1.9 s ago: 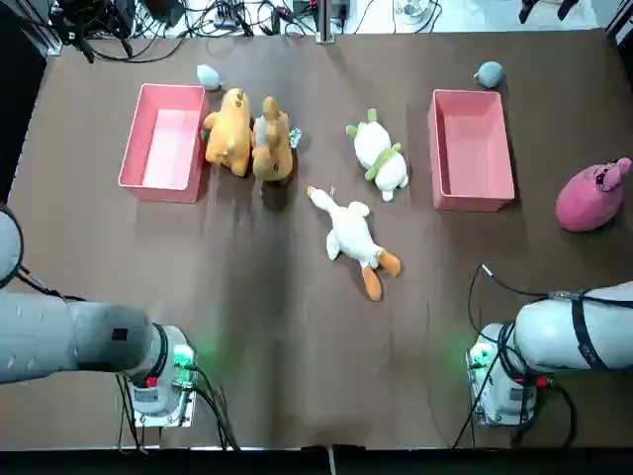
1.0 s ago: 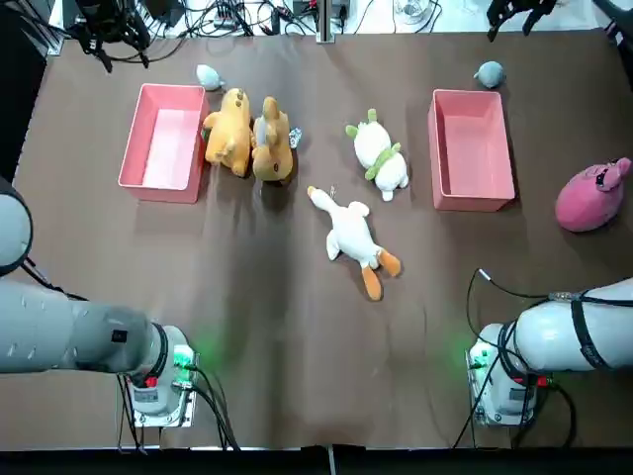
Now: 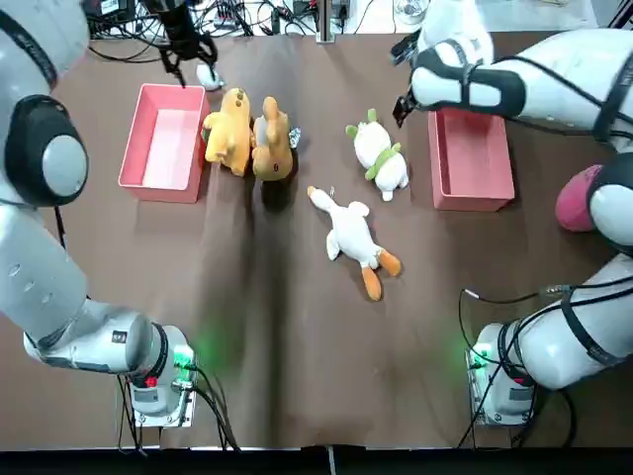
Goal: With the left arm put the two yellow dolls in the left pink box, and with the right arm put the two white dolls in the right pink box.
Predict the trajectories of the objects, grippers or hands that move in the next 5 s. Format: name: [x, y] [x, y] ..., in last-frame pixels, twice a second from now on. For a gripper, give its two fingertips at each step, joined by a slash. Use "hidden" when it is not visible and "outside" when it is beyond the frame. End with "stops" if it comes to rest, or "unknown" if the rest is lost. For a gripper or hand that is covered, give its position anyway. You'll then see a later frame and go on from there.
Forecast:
yellow plush doll with tag: [272, 142] [272, 142] [272, 142] [273, 144] [265, 136] [217, 118] [155, 122] [148, 137] [151, 141] [155, 141] [158, 142]
white plush doll with green scarf: [379, 155] [379, 155] [378, 156] [377, 155] [394, 135] [441, 128] [462, 151] [469, 163] hidden hidden hidden
left gripper: [184, 87]/[215, 83] [230, 92]/[259, 86] [253, 115]/[280, 108] [263, 129]/[283, 124] [255, 114]/[269, 109] [205, 86]/[215, 81] [147, 89]/[157, 86] [143, 111]/[153, 109] [148, 108]/[163, 108] [153, 99]/[174, 100] [158, 89]/[186, 93]
right gripper: [400, 127]/[412, 107] [373, 148]/[388, 127] [366, 153]/[382, 135] [366, 150]/[378, 138] [384, 125]/[395, 115] [431, 118]/[441, 109] [457, 144]/[467, 135] [462, 156]/[473, 146] [439, 172]/[451, 158] [410, 190]/[423, 172] [381, 209]/[395, 186]

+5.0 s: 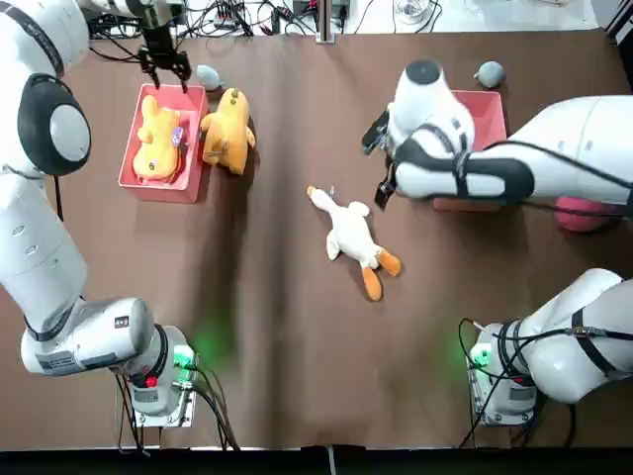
yellow plush doll: [228, 133] [228, 133] [228, 133] [228, 133] [228, 132] [201, 125] [166, 118] [166, 123] [165, 128] [168, 128] [171, 126]
white plush goose: [353, 237] [353, 237] [351, 237] [357, 225] [384, 185] [424, 146] [457, 123] [457, 122] [457, 122] stops
left gripper: [158, 89]/[186, 93] [197, 94]/[223, 100] [214, 101]/[237, 105] [220, 105]/[242, 109] [222, 103]/[237, 106] [199, 92]/[210, 94] [169, 82]/[179, 84] [171, 88]/[182, 93] [173, 94]/[185, 102] [177, 96]/[187, 103] [176, 99]/[201, 111]
right gripper: [381, 209]/[395, 186] [352, 232]/[366, 211] [346, 237]/[359, 219] [353, 222]/[362, 212] [379, 172]/[389, 163] [421, 129]/[431, 120] [456, 110]/[466, 101] [458, 116]/[468, 108] [459, 123]/[470, 114] [468, 72]/[488, 58] [495, 25]/[526, 13]

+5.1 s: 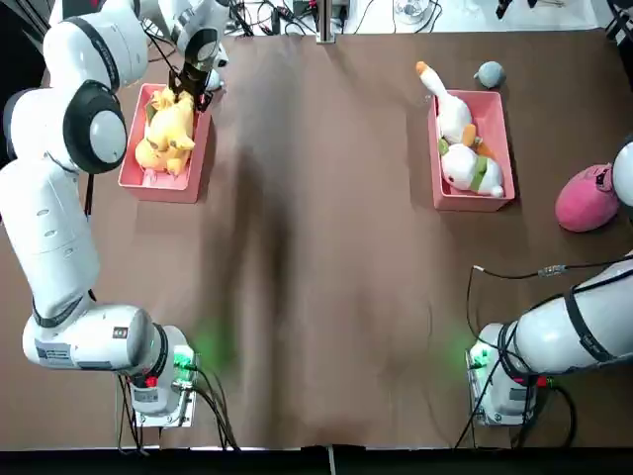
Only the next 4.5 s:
left gripper: [176, 100]/[203, 112] [173, 97]/[206, 111] [175, 83]/[203, 100] [168, 83]/[197, 97] [154, 75]/[186, 83] [103, 52]/[141, 53] [94, 51]/[134, 51] [79, 58]/[120, 51] [88, 68]/[127, 59] [86, 48]/[125, 40]
right gripper: [500, 19]/[532, 7] [500, 2]/[534, 5] [545, 25]/[584, 22] [546, 22]/[586, 21] [546, 20]/[586, 19] [547, 18]/[586, 17] [546, 17]/[585, 16] [544, 15]/[584, 14] [537, 12]/[576, 10] [536, 8]/[576, 6]

